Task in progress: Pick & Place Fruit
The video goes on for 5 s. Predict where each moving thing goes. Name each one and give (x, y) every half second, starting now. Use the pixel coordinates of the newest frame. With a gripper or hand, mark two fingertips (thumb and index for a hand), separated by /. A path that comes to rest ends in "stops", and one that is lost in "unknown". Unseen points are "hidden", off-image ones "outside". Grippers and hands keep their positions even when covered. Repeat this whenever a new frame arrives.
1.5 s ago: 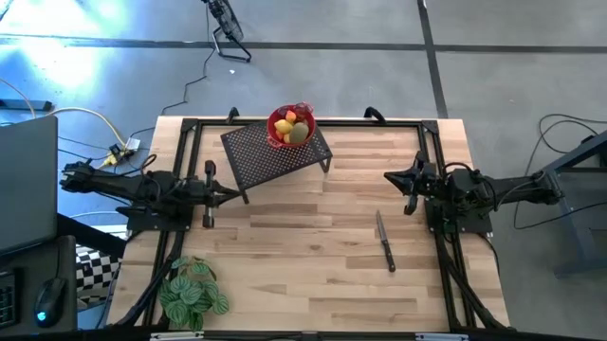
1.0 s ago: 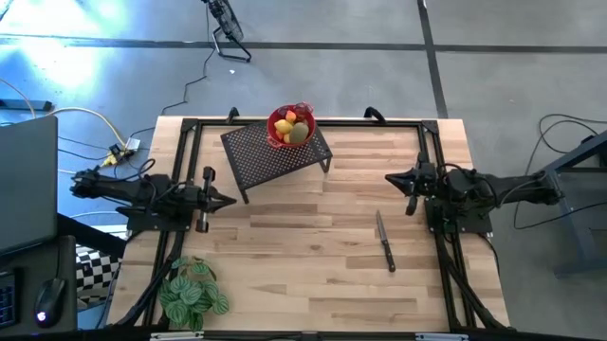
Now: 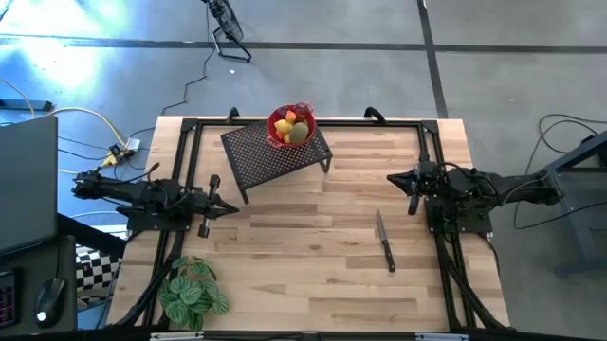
black-handled knife: (385, 242) (385, 242) (385, 242) (385, 242) (385, 242) (385, 242) (385, 242) (383, 241) (375, 238) (364, 227) (341, 212)
robot's right gripper: (386, 177)/(386, 177) (384, 174)/(384, 174) (374, 178)/(374, 178) (378, 209)/(378, 209) (396, 248)/(396, 248) (396, 257)/(403, 254) (386, 258)/(396, 254) (383, 259)/(392, 255) (385, 259)/(388, 257) (374, 248)/(377, 247) (356, 235)/(359, 233)

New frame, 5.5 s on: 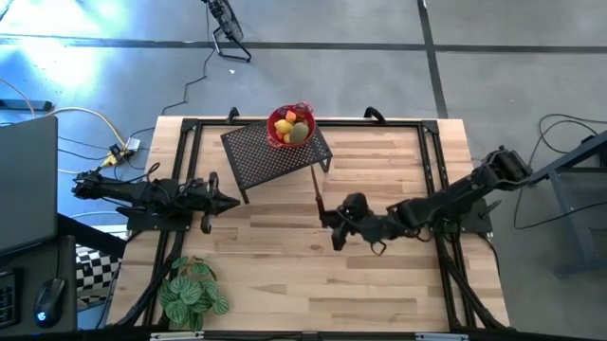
black-handled knife: (318, 197) (303, 192) (296, 194) (295, 195) (294, 196) (295, 199) (294, 203) stops
robot's left gripper: (240, 204)/(240, 204) (239, 193)/(238, 203) (248, 197)/(244, 211) (257, 199)/(254, 214) (277, 202)/(275, 218) (296, 205)/(295, 221) (301, 207)/(300, 222) (301, 208)/(300, 220) stops
robot's right gripper: (322, 219)/(324, 217) (306, 209)/(308, 206) (298, 214)/(300, 210) (298, 214)/(300, 211) (298, 214)/(300, 211) (298, 218)/(299, 214) (298, 222)/(300, 218) stops

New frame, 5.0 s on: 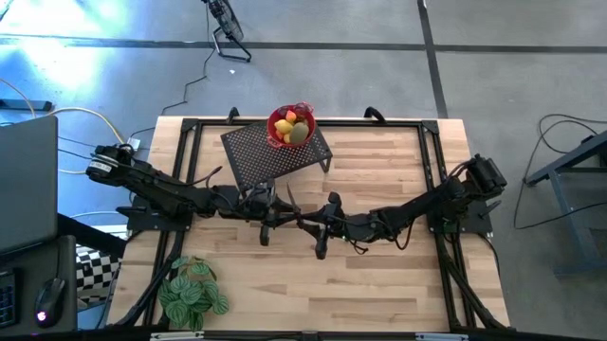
black-handled knife: (294, 205) (295, 206) (289, 203) (262, 180) (237, 161) (232, 146) (238, 143) (245, 145) (251, 148) stops
robot's left gripper: (301, 212)/(300, 216) (301, 211)/(300, 216) (296, 207)/(296, 211) (265, 177)/(266, 180) (236, 166)/(238, 168) (233, 148)/(236, 149) (238, 144)/(242, 144) (246, 149)/(250, 150) (248, 153)/(252, 153) (248, 151)/(255, 151) (256, 133)/(259, 133)
robot's right gripper: (297, 223)/(299, 218) (297, 231)/(302, 216) (312, 233)/(317, 216) (320, 240)/(323, 228) (322, 243)/(324, 233) (322, 243)/(324, 233) (323, 248)/(325, 238) stops

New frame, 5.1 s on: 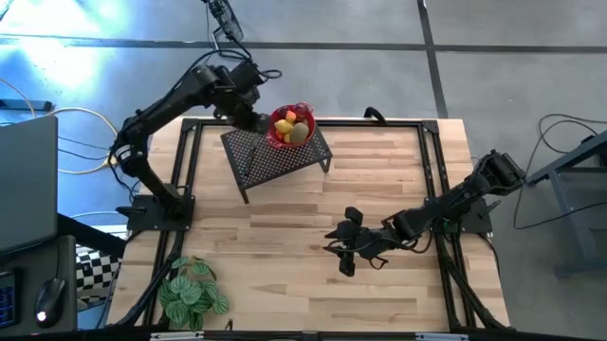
robot's left gripper: (256, 132)/(257, 132) (273, 162)/(273, 162) (291, 181)/(291, 182) (292, 189)/(292, 189) (295, 188)/(295, 188) (293, 187)/(293, 187) (293, 204)/(293, 204) (271, 203)/(271, 203) (244, 197)/(244, 197) (232, 196)/(232, 196) (227, 196)/(227, 196)
robot's right gripper: (324, 248)/(325, 238) (321, 241)/(323, 233) (315, 224)/(315, 224) (315, 201)/(315, 201) (314, 194)/(314, 194) stops

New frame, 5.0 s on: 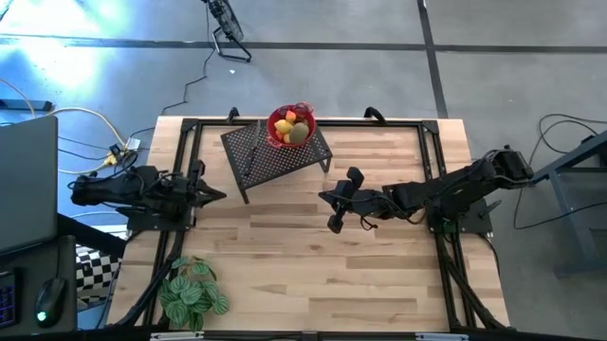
robot's left gripper: (227, 196)/(227, 196) (236, 204)/(236, 204) (240, 208)/(240, 208) stops
robot's right gripper: (319, 194)/(319, 194) (319, 194)/(319, 194) (320, 193)/(320, 193) (346, 184)/(346, 184) (359, 176)/(359, 176) (384, 172)/(384, 172) (394, 172)/(394, 172) (396, 173)/(396, 173) (386, 181)/(386, 181) (381, 192)/(381, 192) (380, 194)/(380, 194)

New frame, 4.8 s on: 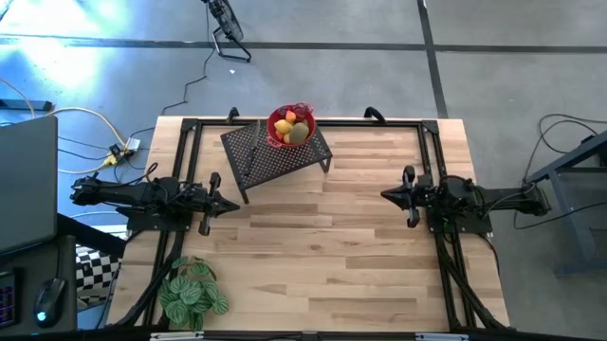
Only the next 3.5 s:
human hand: outside outside outside outside (16, 314)/(32, 293) (23, 305)/(41, 284) stops

